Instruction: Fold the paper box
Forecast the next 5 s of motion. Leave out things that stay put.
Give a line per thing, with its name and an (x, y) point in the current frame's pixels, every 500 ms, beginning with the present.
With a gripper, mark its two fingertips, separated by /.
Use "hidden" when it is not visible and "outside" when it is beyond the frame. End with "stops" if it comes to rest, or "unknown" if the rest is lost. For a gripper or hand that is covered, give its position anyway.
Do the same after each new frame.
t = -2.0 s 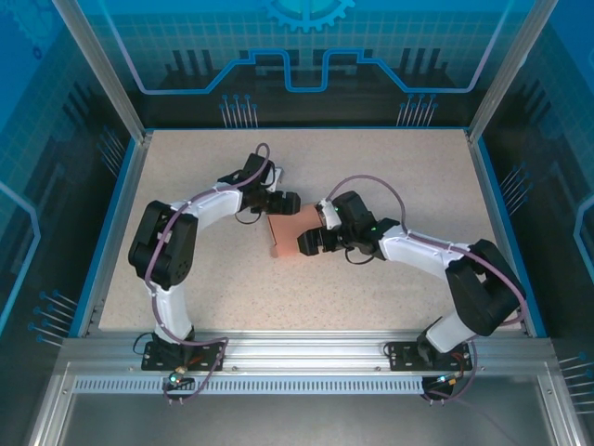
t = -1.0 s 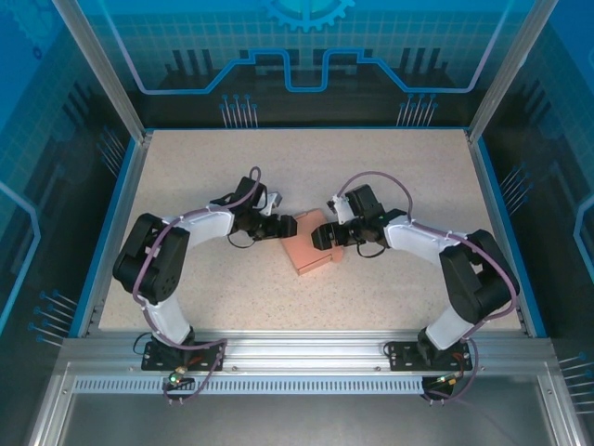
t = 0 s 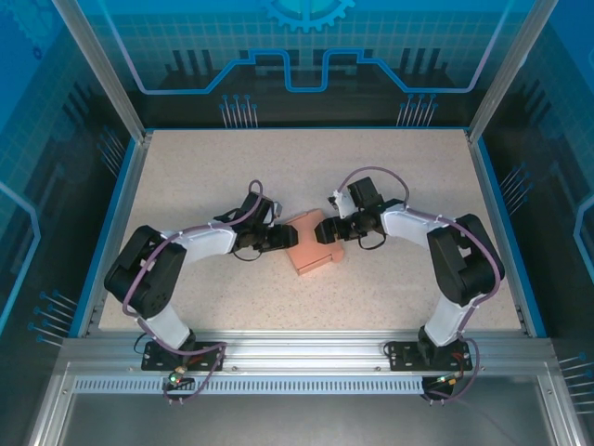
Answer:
robot's left gripper: (280, 244)/(295, 241) (281, 242)/(292, 240) (282, 237)/(290, 236) (281, 236)/(290, 234) (283, 235)/(293, 233) (285, 236)/(295, 233) (284, 239)/(296, 236) (269, 238)/(291, 236) (281, 251)/(312, 258) (292, 244)/(317, 251) (297, 244)/(311, 248)
robot's right gripper: (317, 237)/(335, 233) (319, 232)/(332, 231) (324, 230)/(329, 231) (323, 229)/(324, 230) (322, 224)/(323, 224) (314, 221)/(315, 221) (306, 225)/(308, 225) stops

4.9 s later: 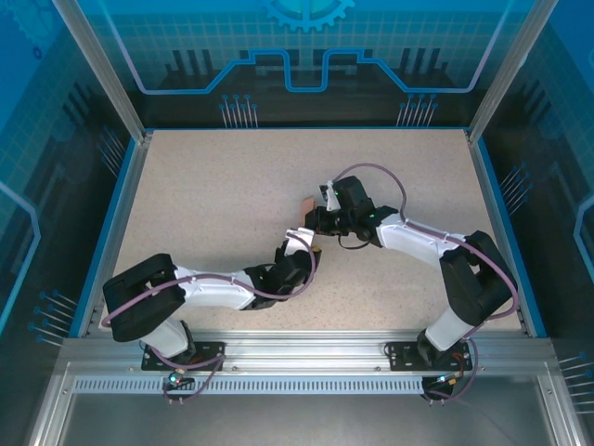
salmon pink paper box: (309, 231) (311, 226) (312, 220) (308, 213) (307, 227) (308, 240) stops
robot's left gripper: (298, 243)/(313, 248) (292, 242)/(304, 247) (294, 232)/(304, 239) (289, 217)/(295, 226) (285, 222)/(288, 233) (287, 235)/(288, 246) (287, 236)/(288, 248) (288, 236)/(288, 247) (287, 236)/(288, 247) (287, 235)/(288, 246) (288, 231)/(289, 242)
robot's right gripper: (305, 223)/(309, 224) (315, 214)/(323, 215) (334, 193)/(348, 190) (351, 185)/(364, 177) (340, 209)/(354, 196) (344, 225)/(353, 213) (341, 227)/(348, 218) (339, 224)/(341, 221) stops

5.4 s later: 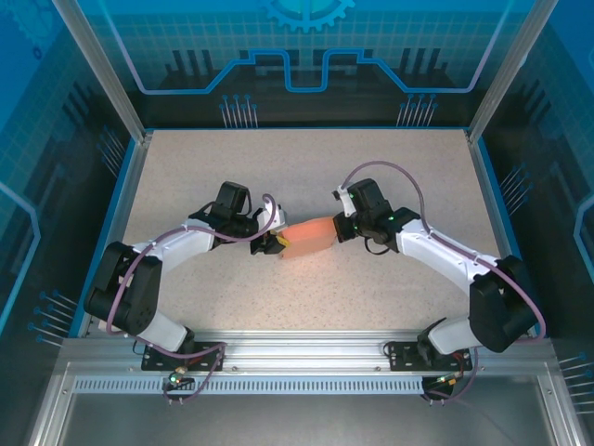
robot's left gripper: (287, 231)/(289, 243) (287, 228)/(289, 242) (286, 229)/(289, 242) (285, 222)/(289, 240) (278, 219)/(287, 237) (278, 227)/(286, 237) (273, 234)/(282, 243) (272, 236)/(276, 239) (274, 235)/(276, 237) (275, 235)/(276, 235) (279, 229)/(280, 229)

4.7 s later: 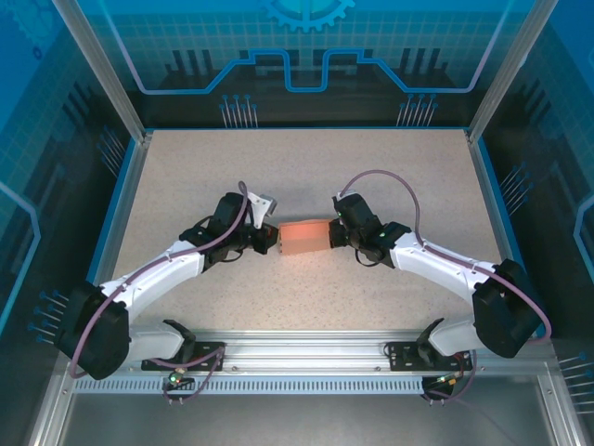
robot's left gripper: (277, 233)/(278, 233) (280, 227)/(281, 227) (277, 236)/(277, 236) (276, 237)/(277, 237) (267, 232)/(280, 235) (263, 227)/(278, 227) (270, 228)/(282, 227) (272, 232)/(282, 231) stops
robot's right gripper: (336, 225)/(337, 225) (336, 226)/(337, 226) (334, 226)/(335, 226) (334, 226)/(334, 226) (333, 227)/(333, 227) (333, 227)/(333, 227) (333, 227)/(333, 227) (332, 231)/(337, 230) (330, 236)/(343, 231) (326, 219)/(341, 215) (329, 226)/(341, 224)

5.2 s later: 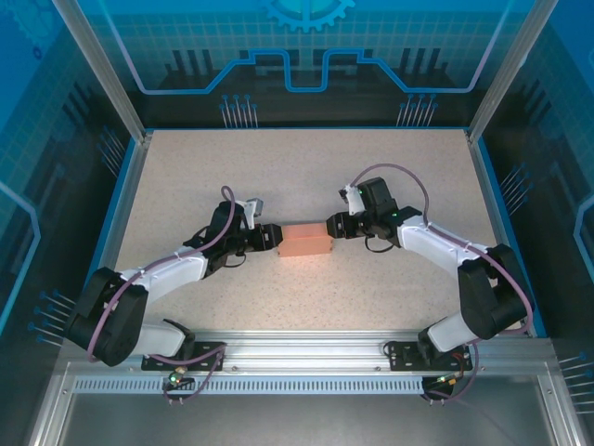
salmon pink paper box: (304, 239) (304, 239) (304, 239) (304, 240) (304, 240) (304, 239) (303, 240) (303, 240) (303, 228) (306, 201) (307, 197)
robot's left gripper: (270, 234)/(282, 233) (270, 235)/(282, 234) (270, 235)/(282, 234) (269, 235)/(282, 234) (269, 235)/(282, 234) (269, 235)/(282, 234) (270, 235)/(281, 234) (272, 236)/(282, 235) (275, 225)/(284, 223) (279, 187)/(289, 185) (281, 193)/(292, 191)
robot's right gripper: (329, 227)/(339, 226) (328, 227)/(336, 226) (325, 226)/(336, 225) (324, 231)/(334, 230) (318, 228)/(335, 228) (312, 230)/(329, 228) (312, 230)/(330, 228) (316, 230)/(330, 229) (319, 226)/(330, 226) (321, 189)/(332, 189) (322, 191)/(334, 191)

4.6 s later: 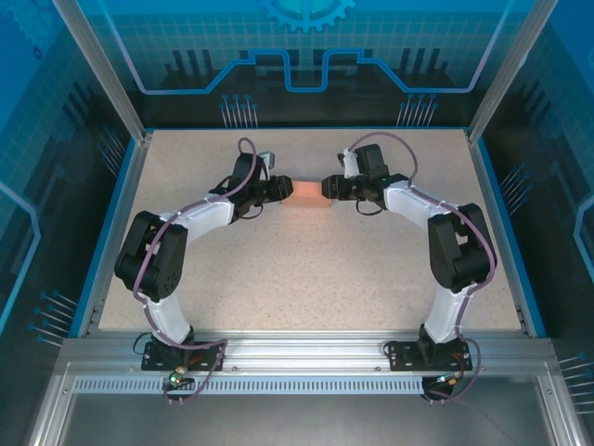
salmon pink paper box: (306, 195) (307, 197) (310, 205) (311, 211) stops
robot's left gripper: (281, 188)/(291, 186) (281, 196)/(292, 194) (285, 219)/(296, 218) (284, 222)/(298, 221) (263, 212)/(282, 214) (223, 200)/(256, 205) (198, 207)/(232, 208) (199, 209)/(230, 212) (195, 206)/(226, 207) stops
robot's right gripper: (322, 188)/(333, 188) (322, 194)/(334, 193) (324, 213)/(338, 212) (329, 219)/(347, 217) (351, 201)/(375, 194) (381, 193)/(418, 185) (403, 211)/(439, 209) (402, 218)/(436, 218) (395, 209)/(428, 205) (401, 209)/(434, 207) (396, 207)/(428, 205)

